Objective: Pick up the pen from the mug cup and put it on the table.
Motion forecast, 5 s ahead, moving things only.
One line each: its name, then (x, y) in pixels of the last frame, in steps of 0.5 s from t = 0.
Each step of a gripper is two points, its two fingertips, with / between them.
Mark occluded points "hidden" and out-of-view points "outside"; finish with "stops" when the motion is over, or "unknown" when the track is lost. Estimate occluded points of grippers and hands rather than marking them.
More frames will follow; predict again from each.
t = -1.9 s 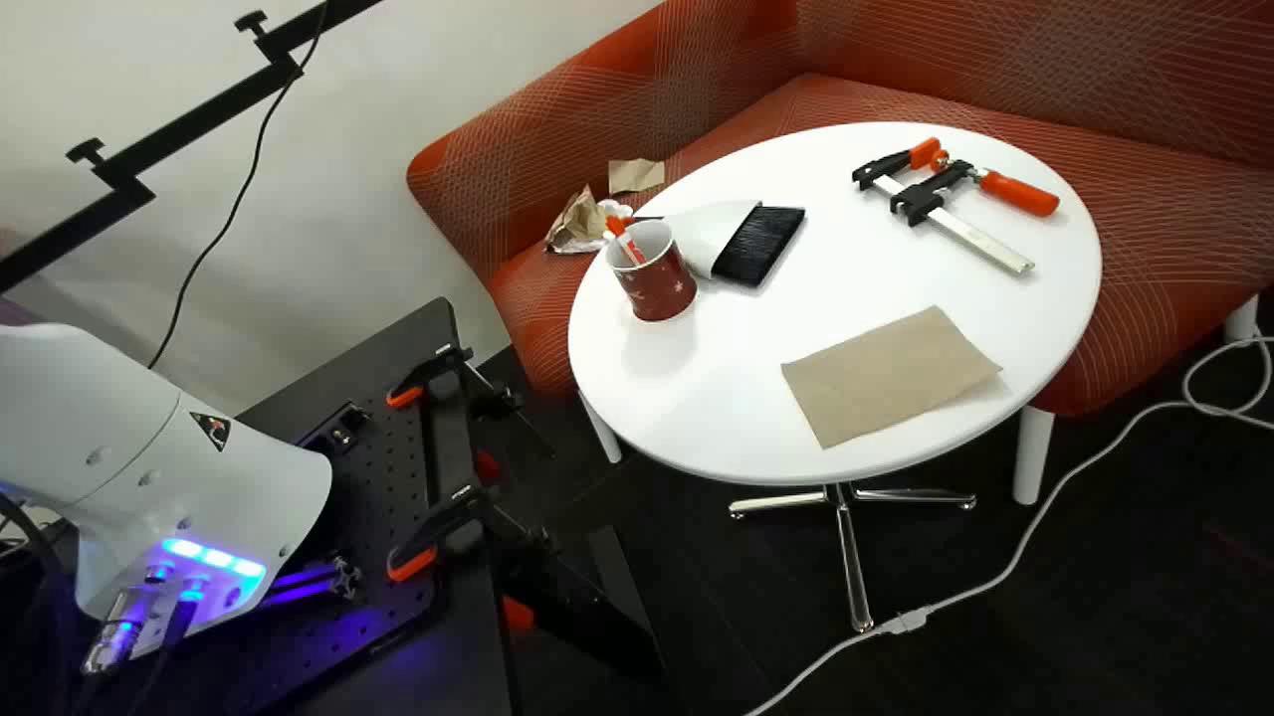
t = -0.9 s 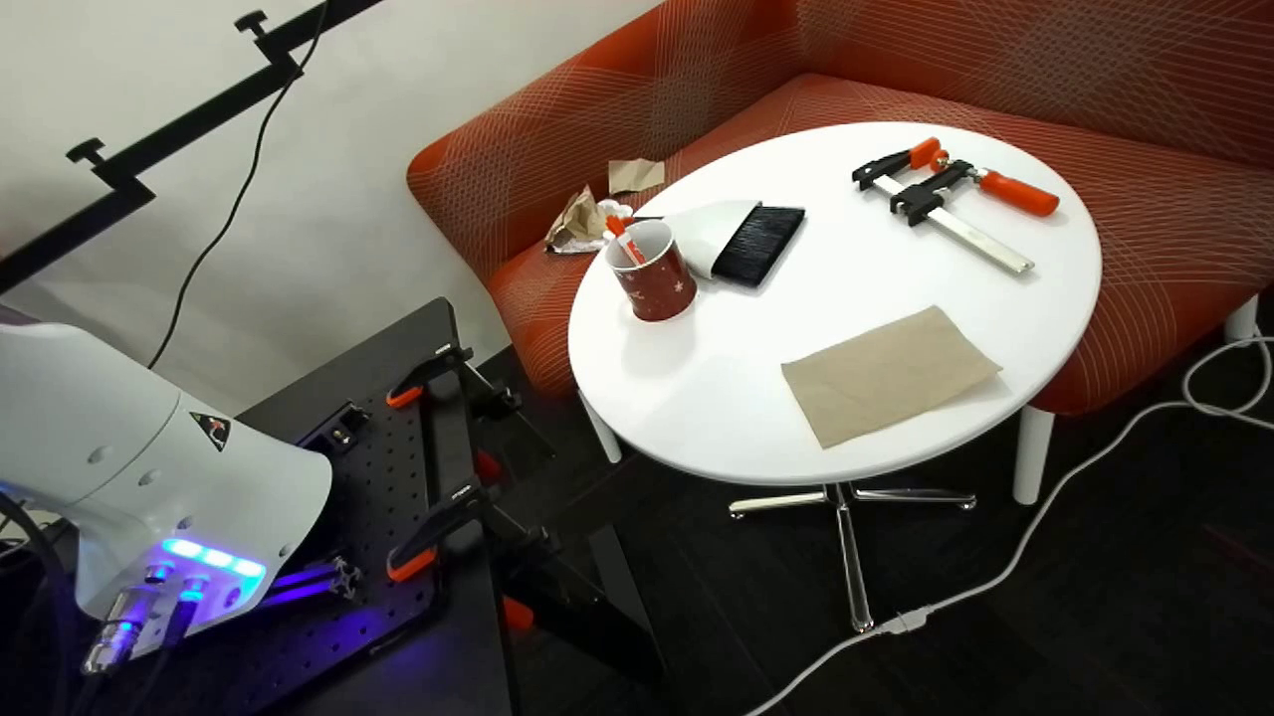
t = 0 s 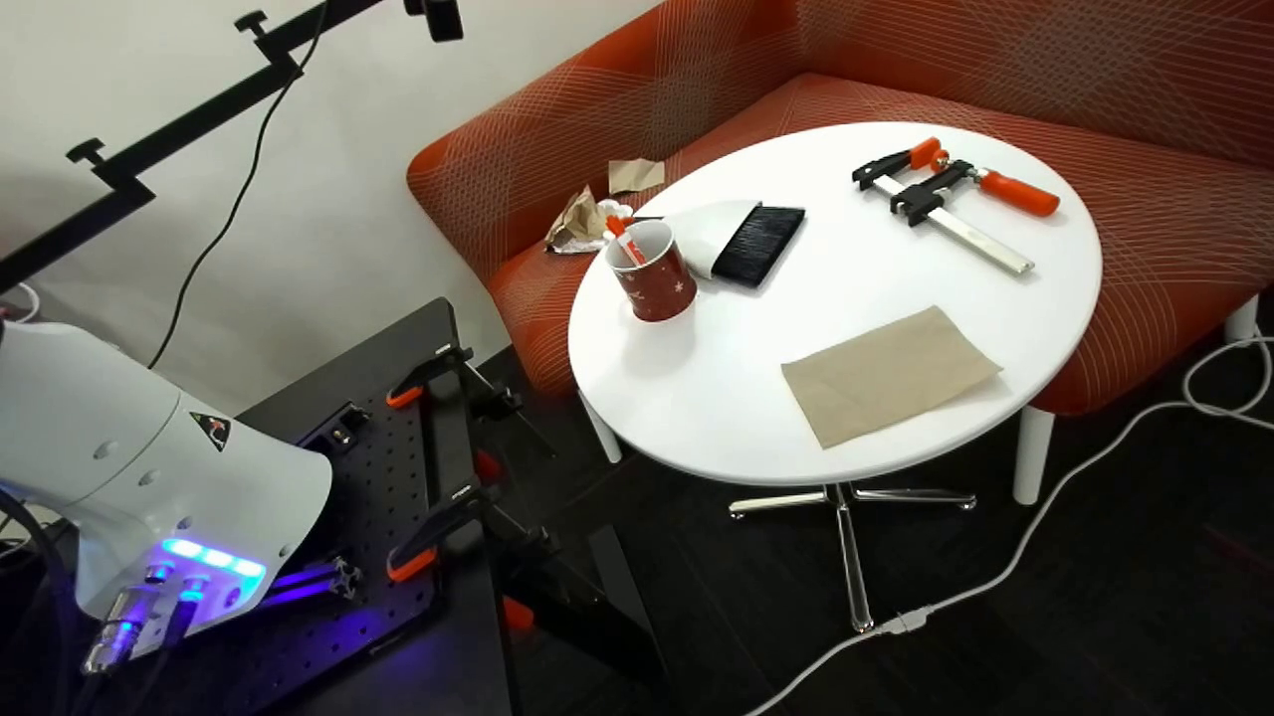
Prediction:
gripper: (454, 37)/(425, 13) (527, 99)/(513, 59) (531, 107)/(518, 67) (554, 132)/(563, 85) (580, 179)/(609, 127) (587, 236)/(624, 190) (588, 238)/(624, 192) (599, 236)/(637, 191) (615, 244)/(638, 216) (615, 258)/(639, 233) (621, 260)/(640, 241)

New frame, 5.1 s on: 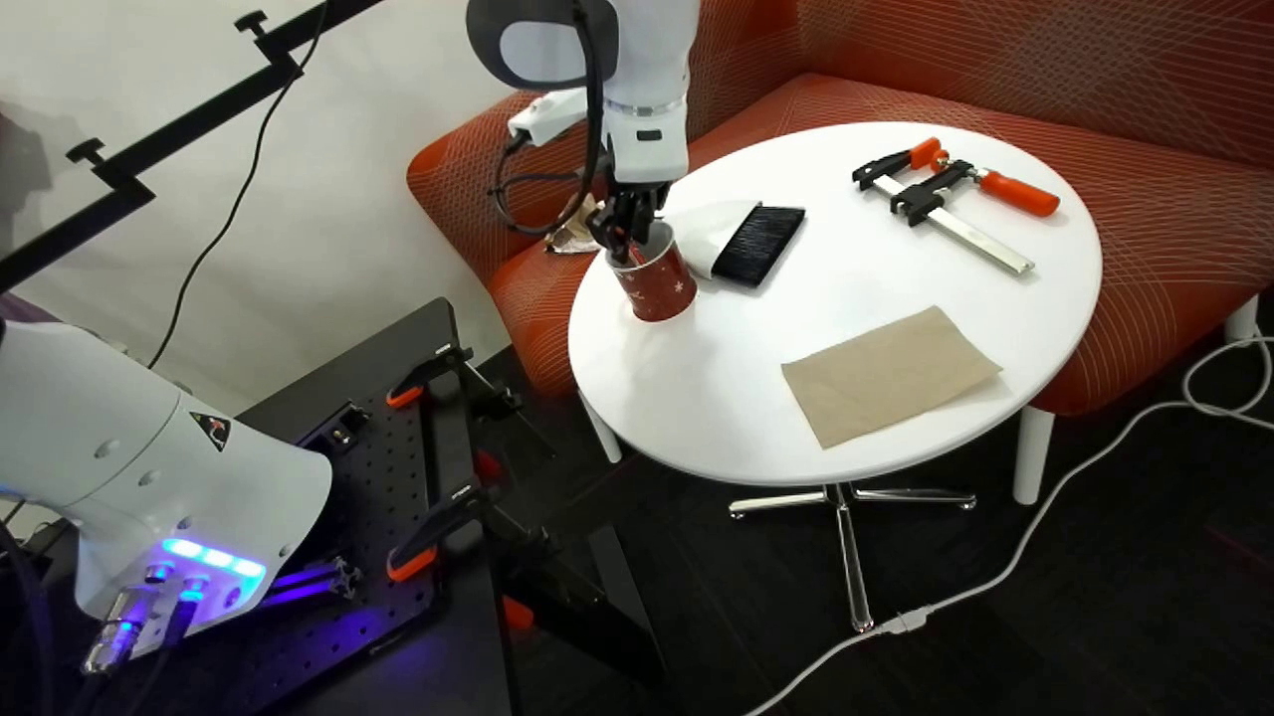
orange and white marker pen: (637, 257) (634, 252) (620, 226) (604, 191) (613, 117) (623, 117) (657, 107) (754, 140) (816, 179) (826, 222) (828, 253)
gripper: (621, 260)/(639, 242) (624, 257)/(632, 249) (617, 242)/(626, 233) (589, 183)/(598, 173) (598, 111)/(606, 101) (605, 111)/(612, 101) (642, 104)/(649, 93) (758, 117)/(765, 106) (801, 177)/(809, 167) (816, 221)/(823, 212) (819, 246)/(827, 238)

